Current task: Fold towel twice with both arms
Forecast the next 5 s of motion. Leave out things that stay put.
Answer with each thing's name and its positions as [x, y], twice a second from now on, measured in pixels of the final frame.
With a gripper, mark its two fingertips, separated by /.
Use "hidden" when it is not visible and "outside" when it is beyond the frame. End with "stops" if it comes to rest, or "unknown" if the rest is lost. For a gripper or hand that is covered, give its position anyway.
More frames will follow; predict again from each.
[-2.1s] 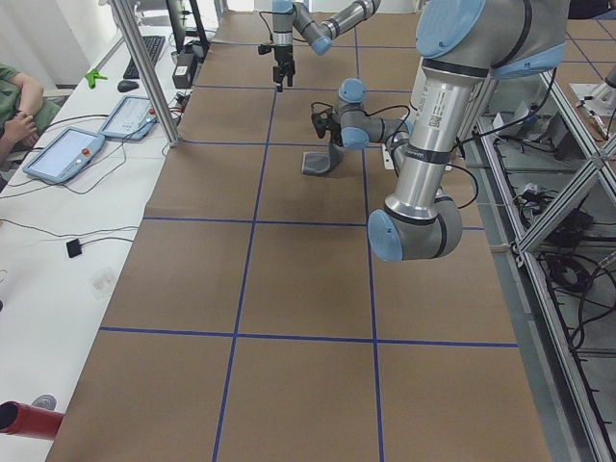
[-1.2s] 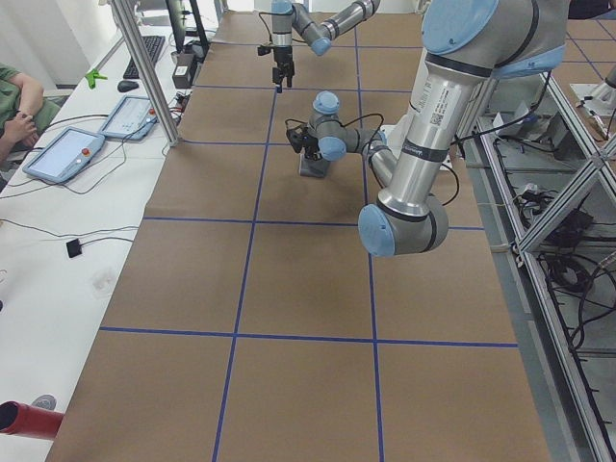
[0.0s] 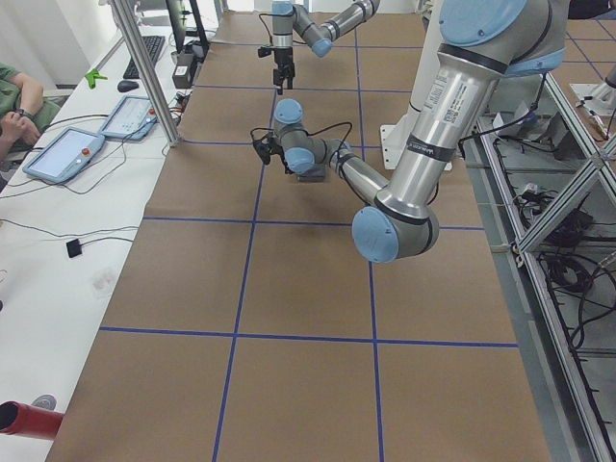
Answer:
grey and pink towel: [310, 168] [309, 168] [309, 168] [308, 168] [307, 168] [306, 168] [305, 168] [304, 168] [303, 168] [300, 166] [296, 162]
robot's left gripper: [289, 172]/[277, 153] [275, 171]/[264, 152] [272, 172]/[261, 152] [270, 173]/[259, 152] [268, 174]/[257, 154] [267, 177]/[256, 156] stops
robot's right gripper: [281, 94]/[290, 88] [287, 105]/[294, 99] [294, 122]/[296, 116] [296, 143]/[294, 137] [298, 154]/[294, 148] [298, 159]/[295, 155] [299, 161]/[297, 157] [300, 161]/[298, 158] [299, 159]/[299, 159] [290, 153]/[290, 153] [282, 147]/[282, 147]

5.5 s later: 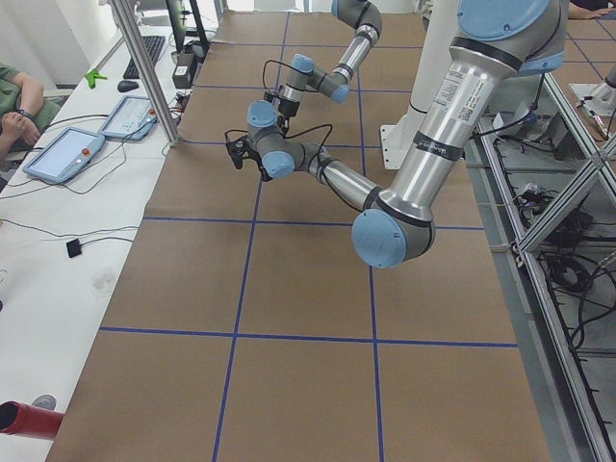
robot's left gripper: [264, 179]/[254, 158] [259, 178]/[249, 156] [230, 213]/[230, 187] [208, 268]/[218, 240] [208, 307]/[225, 277] [233, 346]/[248, 313] [254, 327]/[265, 294] [271, 320]/[278, 287] [273, 322]/[280, 289] [273, 323]/[280, 290] [275, 329]/[281, 295]
robot's right gripper: [276, 143]/[276, 142] [268, 132]/[268, 126] [251, 88]/[251, 79] [260, 44]/[257, 34] [274, 24]/[272, 15] [286, 15]/[287, 7] [292, 3]/outside [301, 2]/outside [312, 4]/outside stops

